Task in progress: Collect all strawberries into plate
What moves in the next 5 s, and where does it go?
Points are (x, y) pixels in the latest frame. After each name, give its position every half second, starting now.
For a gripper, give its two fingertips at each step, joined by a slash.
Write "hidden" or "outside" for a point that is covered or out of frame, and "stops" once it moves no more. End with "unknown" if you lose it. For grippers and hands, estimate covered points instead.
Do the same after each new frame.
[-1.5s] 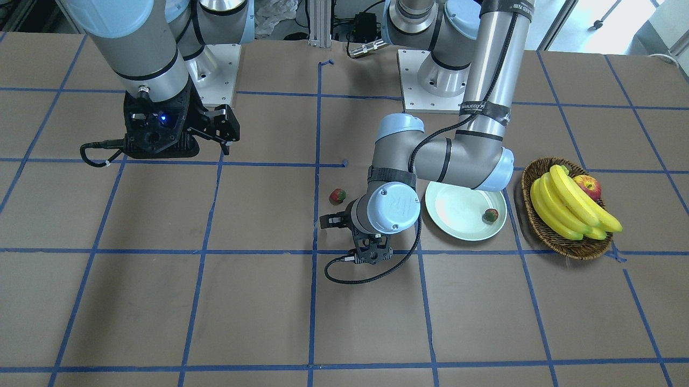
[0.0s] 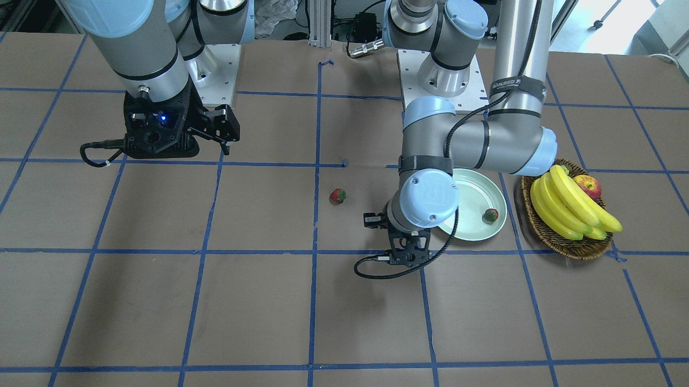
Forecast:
robot's left gripper: (396, 224)/(382, 224) (473, 217)/(459, 216) (487, 209)/(473, 207) (483, 206)/(448, 201) (411, 197)/(374, 197) (363, 186)/(328, 187) (351, 187)/(318, 189) (348, 192)/(322, 193) (352, 203)/(340, 203) (399, 207)/(385, 207) (468, 196)/(453, 194)

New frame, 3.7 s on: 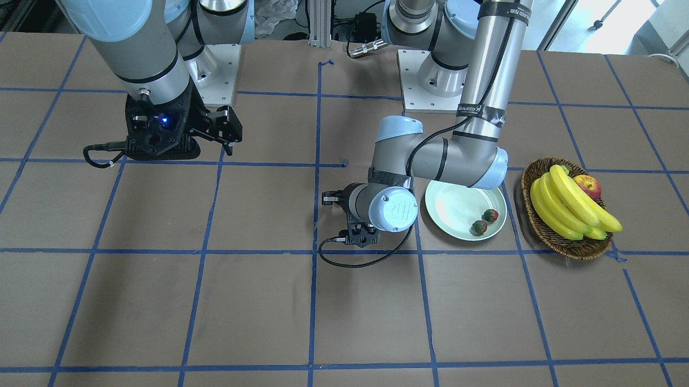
robot's left gripper: (346, 195)/(331, 195) (367, 209)/(354, 209) (435, 201)/(421, 200) (477, 194)/(462, 192) (488, 198)/(456, 192) (495, 208)/(455, 202) (507, 219)/(464, 216) (513, 212)/(467, 215) (482, 169)/(433, 172) (461, 141)/(410, 142) (463, 138)/(412, 139)

